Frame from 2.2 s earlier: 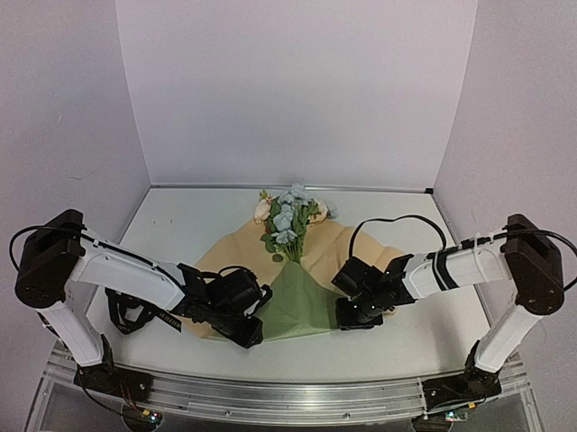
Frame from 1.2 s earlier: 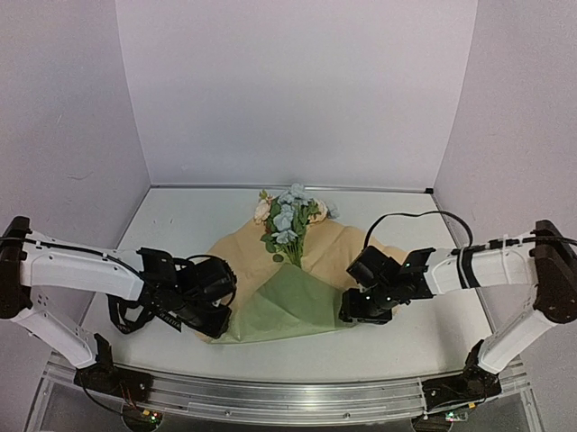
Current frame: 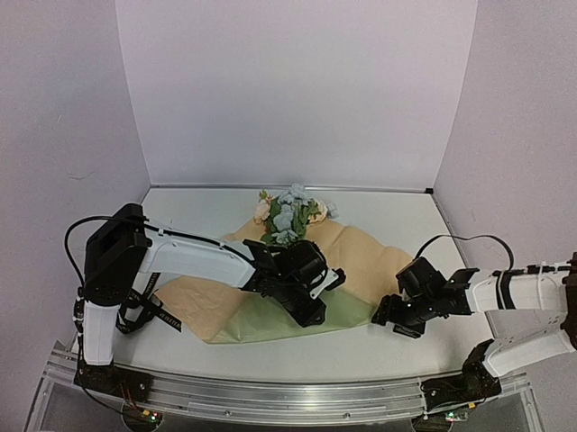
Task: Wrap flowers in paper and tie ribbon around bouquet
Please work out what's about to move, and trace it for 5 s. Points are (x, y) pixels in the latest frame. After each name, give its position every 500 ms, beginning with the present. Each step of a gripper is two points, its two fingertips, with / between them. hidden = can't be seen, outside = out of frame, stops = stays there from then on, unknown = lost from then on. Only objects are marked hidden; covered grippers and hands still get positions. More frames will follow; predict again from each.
blue and peach flower bouquet: (293, 229) (293, 229) (293, 229) (293, 229) (294, 229) (297, 231) (302, 235) (302, 235) (303, 235) (306, 236) (309, 238)
robot's left gripper: (316, 317)/(322, 323) (319, 328)/(324, 334) (319, 329)/(323, 335) (319, 330)/(323, 335) (320, 330)/(324, 335) (328, 328)/(333, 335) (333, 329)/(338, 335) (335, 320)/(341, 328) (342, 301)/(348, 310) stops
robot's right gripper: (373, 319)/(395, 328) (373, 315)/(392, 324) (374, 312)/(390, 322) (381, 312)/(388, 316) (385, 310)/(385, 310) (394, 310)/(394, 310) (395, 314)/(395, 314) (390, 311)/(390, 311) (385, 316)/(385, 316) (382, 312)/(382, 312) (381, 308)/(381, 308)

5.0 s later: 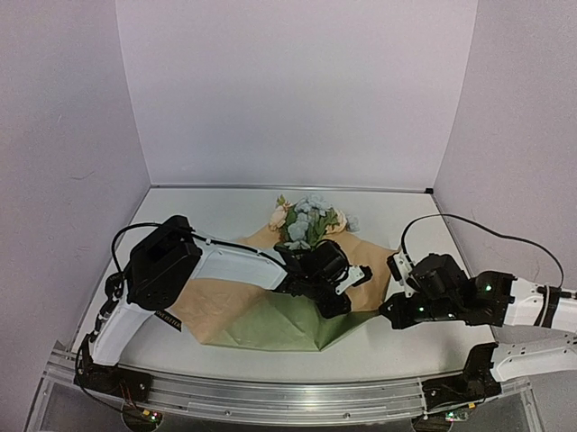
green and tan wrapping paper: (285, 290) (285, 291) (284, 292) (283, 292) (266, 288) (261, 290) (259, 292) stops
robot's left gripper: (341, 300)/(347, 311) (326, 268)/(338, 283) (270, 322)/(275, 327) (269, 326)/(274, 330) (272, 321)/(276, 325) (258, 312)/(265, 317) (232, 282)/(249, 284) (239, 285)/(257, 284) (249, 277)/(261, 275) (249, 279)/(262, 277) (253, 281)/(263, 278)
robot's right gripper: (381, 309)/(381, 309) (388, 309)/(388, 309) (388, 310)/(388, 309) (383, 302)/(383, 302) (314, 288)/(315, 287) (279, 293)/(279, 293) (267, 297)/(268, 298) (261, 298)/(262, 298) stops

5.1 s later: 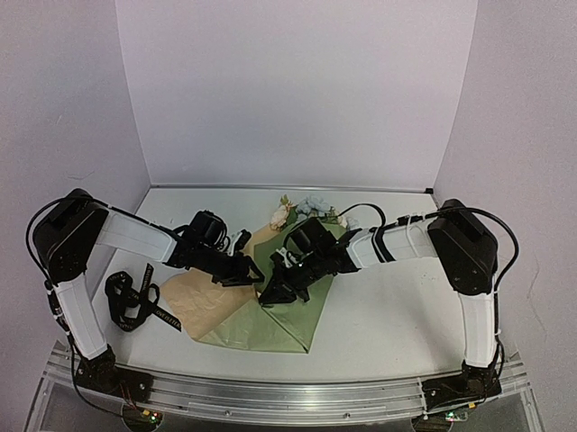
robot's left gripper: (252, 281)/(263, 279) (253, 284)/(264, 280) (259, 282)/(260, 282) (254, 273)/(254, 273) (249, 280)/(249, 280) (248, 283)/(248, 283) (249, 286)/(249, 286) (243, 272)/(254, 272) (263, 315)/(267, 316) (261, 319)/(263, 319) (261, 319)/(262, 319)
robot's right gripper: (261, 301)/(261, 301) (261, 302)/(261, 302) (261, 302)/(268, 307) (285, 311)/(293, 316) (293, 327)/(298, 330) (297, 338)/(302, 341) (297, 346)/(302, 348) (297, 346)/(302, 348) (296, 345)/(301, 348) (300, 328)/(306, 331) (307, 313)/(313, 317)

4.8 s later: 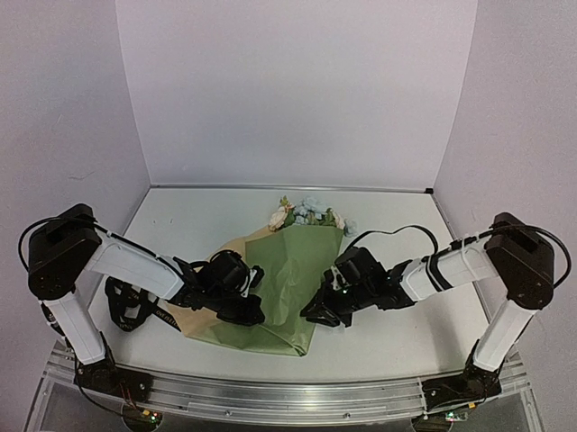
robot's left gripper: (261, 319)/(262, 319) (261, 319)/(262, 319) (261, 319)/(262, 319) (260, 319)/(261, 319) (259, 317)/(263, 318) (258, 303)/(264, 304) (228, 316)/(234, 315) (227, 330)/(232, 329) (215, 335)/(219, 334) (187, 342)/(194, 340) (183, 337)/(192, 329)
robot's right gripper: (302, 313)/(307, 317) (312, 305)/(316, 309) (320, 278)/(324, 283) (332, 250)/(334, 255) (346, 241)/(348, 246) (307, 272)/(312, 276) (270, 314)/(275, 317) (264, 323)/(269, 325) (261, 321)/(266, 323) (258, 319)/(262, 321) (256, 319)/(260, 321)

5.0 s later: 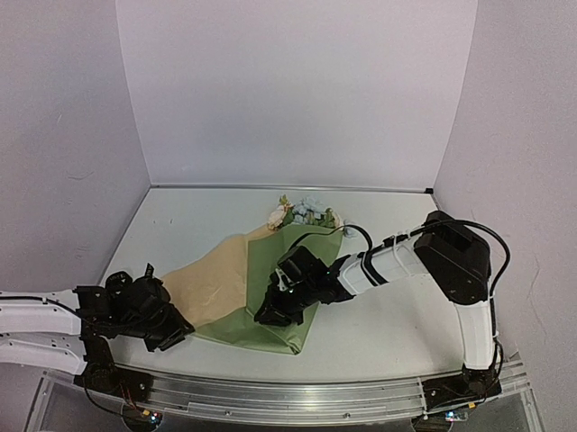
green and tan wrapping paper: (255, 291) (255, 291) (255, 290) (255, 289) (255, 289) (257, 287) (270, 284) (277, 282) (280, 283) (289, 285) (291, 285)
robot's left gripper: (183, 337)/(192, 329) (186, 340)/(195, 331) (192, 330)/(192, 330) (195, 323)/(195, 323) (195, 322)/(195, 322) (200, 313)/(200, 313) (224, 303)/(224, 303) (236, 303)/(236, 303) (248, 306)/(248, 306) (288, 314)/(288, 314) (296, 328)/(296, 328)
robot's right gripper: (256, 319)/(260, 321) (255, 318)/(259, 320) (255, 318)/(259, 320) (254, 318)/(259, 321) (247, 330)/(252, 333) (242, 337)/(246, 340) (240, 338)/(245, 340) (243, 341)/(248, 343) (266, 331)/(271, 332) (333, 338)/(338, 339) (333, 316)/(348, 319)

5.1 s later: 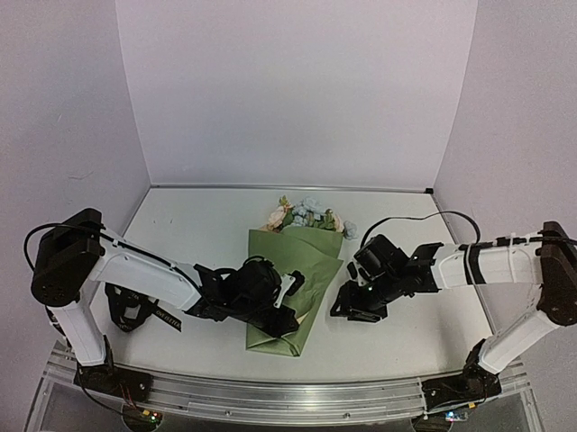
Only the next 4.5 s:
robot's left gripper: (297, 328)/(297, 328) (298, 329)/(298, 329) (294, 325)/(302, 328) (281, 313)/(285, 314) (279, 337)/(282, 337) (280, 337)/(283, 338) (280, 337)/(284, 338) (281, 338)/(284, 338) (284, 338)/(287, 339) (286, 339)/(289, 340)
robot's right gripper: (332, 312)/(348, 316) (321, 291)/(335, 297) (322, 288)/(322, 288) (319, 274)/(319, 274) (327, 286)/(327, 286) (321, 289)/(331, 292) (307, 328)/(319, 329) (304, 335)/(313, 336) (307, 337)/(311, 338) (310, 342)/(313, 342)

